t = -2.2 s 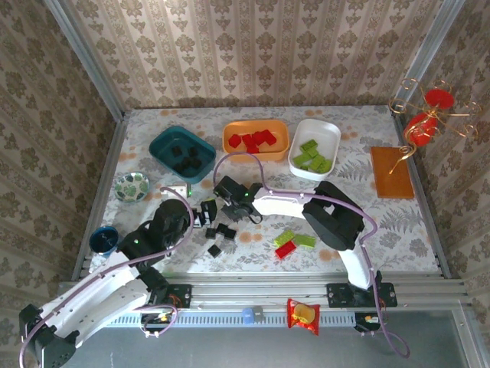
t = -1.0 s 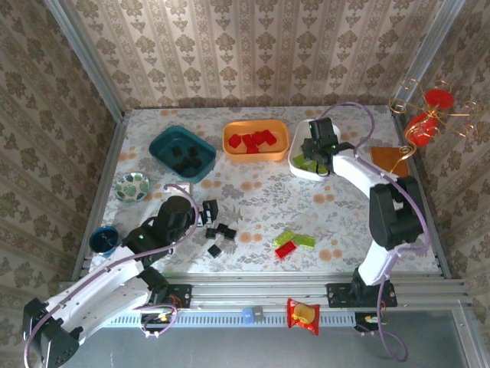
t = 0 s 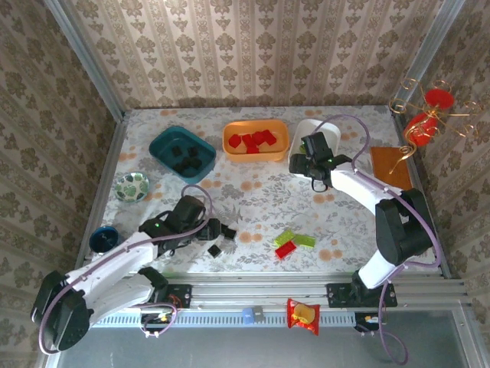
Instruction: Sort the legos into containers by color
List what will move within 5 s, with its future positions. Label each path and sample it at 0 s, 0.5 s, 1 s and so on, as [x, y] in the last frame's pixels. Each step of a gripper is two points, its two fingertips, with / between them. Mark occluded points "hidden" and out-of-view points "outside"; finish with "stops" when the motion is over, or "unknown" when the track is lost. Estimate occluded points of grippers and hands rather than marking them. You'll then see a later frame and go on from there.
robot's left gripper: [199, 226]/[216, 226] [200, 249]/[220, 252] [201, 251]/[218, 255] [204, 245]/[222, 251] [204, 239]/[221, 245] [206, 245]/[221, 250] [211, 234]/[220, 236] [191, 156]/[200, 155] [184, 143]/[196, 141] [181, 146]/[202, 140] [180, 190]/[206, 185]
robot's right gripper: [296, 164]/[315, 167] [295, 166]/[314, 169] [296, 165]/[314, 168] [296, 166]/[314, 169] [296, 166]/[314, 169] [296, 166]/[314, 169] [296, 167]/[315, 171] [293, 169]/[312, 172] [289, 176]/[307, 179] [266, 193]/[284, 189] [225, 227]/[239, 215]

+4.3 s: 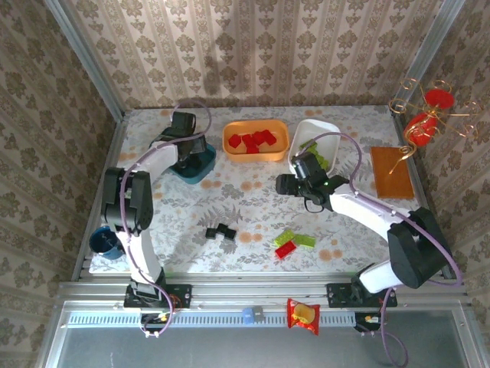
black lego brick: [230, 234] hidden hidden hidden hidden hidden [207, 161] stops
robot's left gripper: [181, 145]/[200, 141] [190, 164]/[215, 159] [173, 202]/[199, 195] [174, 205]/[199, 198] [169, 206]/[196, 199] [170, 210]/[196, 204] [186, 218]/[209, 215] [200, 241]/[218, 244] [200, 235]/[215, 237] [205, 230]/[213, 232] [191, 185]/[199, 184]
robot's right gripper: [281, 183]/[300, 184] [244, 208]/[261, 200] [224, 235]/[236, 222] [227, 238]/[232, 232] [220, 200]/[225, 195] [190, 158]/[198, 155] [199, 165]/[214, 160] [226, 187]/[242, 182] [227, 181]/[242, 176] [229, 183]/[245, 178] [235, 184]/[251, 179]

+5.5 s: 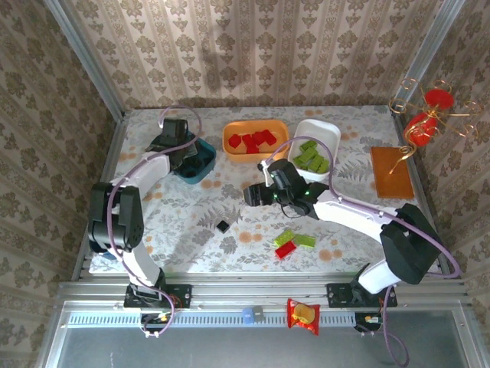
black lego brick: [223, 227] [223, 227] hidden hidden hidden hidden hidden hidden [187, 163] stops
robot's left gripper: [178, 148]/[191, 143] [197, 171]/[220, 168] [216, 218]/[236, 223] [221, 226]/[230, 228] [207, 196]/[215, 196] [179, 158]/[186, 155] [172, 156]/[192, 148] [183, 145]/[209, 139] [211, 181]/[237, 183] [212, 208]/[236, 210] [211, 217]/[235, 220]
robot's right gripper: [247, 193]/[263, 188] [252, 195]/[269, 190] [257, 197]/[274, 192] [260, 191]/[278, 187] [261, 190]/[279, 186] [262, 192]/[280, 188] [265, 193]/[283, 189] [265, 193]/[284, 189] [268, 198]/[286, 195] [273, 205]/[292, 203] [278, 231]/[297, 227]

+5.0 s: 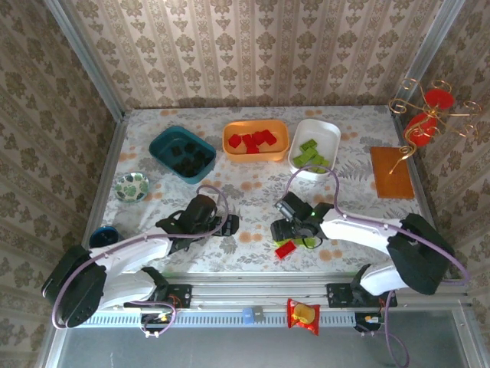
red lego brick: [286, 250] hidden [278, 253] hidden hidden hidden hidden [238, 151] stops
robot's right gripper: [278, 232]/[297, 227] [280, 261]/[305, 254] [258, 251]/[281, 242] [262, 257]/[283, 244] [267, 258]/[281, 248] [249, 171]/[266, 166] [240, 136]/[261, 134] [254, 171]/[278, 165] [267, 229]/[290, 221] [266, 235]/[285, 229] [266, 226]/[282, 220]

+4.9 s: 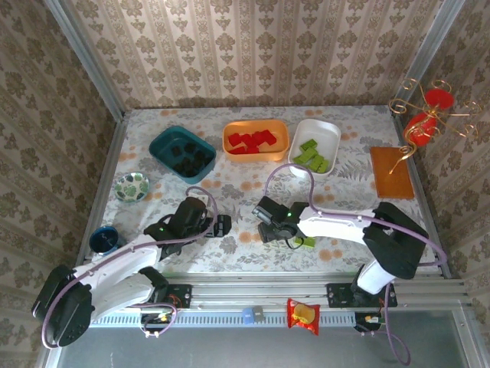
green lego brick: [305, 241] [305, 241] [305, 241] [305, 241] [305, 241] [304, 247] hidden hidden hidden [325, 153] hidden
robot's left gripper: [202, 218]/[227, 220] [203, 217]/[227, 219] [203, 216]/[227, 218] [202, 217]/[227, 218] [202, 217]/[227, 218] [204, 217]/[229, 218] [204, 216]/[229, 217] [194, 201]/[220, 202] [184, 204]/[211, 205] [178, 199]/[206, 199] [184, 182]/[212, 186]
robot's right gripper: [267, 232]/[283, 227] [284, 169]/[301, 169] [299, 147]/[319, 151] [292, 158]/[316, 160] [292, 226]/[315, 225] [282, 246]/[302, 242] [289, 249]/[298, 246] [291, 174]/[299, 174] [314, 146]/[321, 147] [310, 141]/[335, 146] [304, 165]/[331, 168]

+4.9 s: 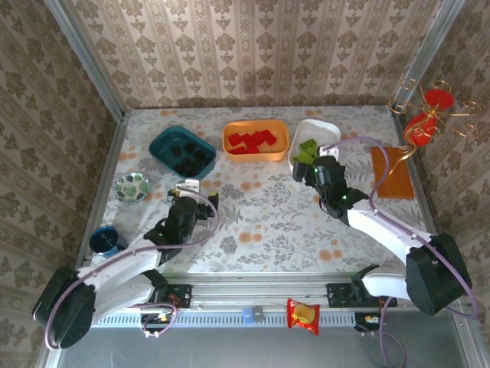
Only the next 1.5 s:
robot's left gripper: [183, 189]/[211, 192] [139, 161]/[168, 157] [151, 180]/[177, 181] [143, 175]/[170, 174]
robot's right gripper: [302, 163]/[330, 165] [316, 156]/[344, 161] [339, 156]/[368, 161] [331, 175]/[357, 177]

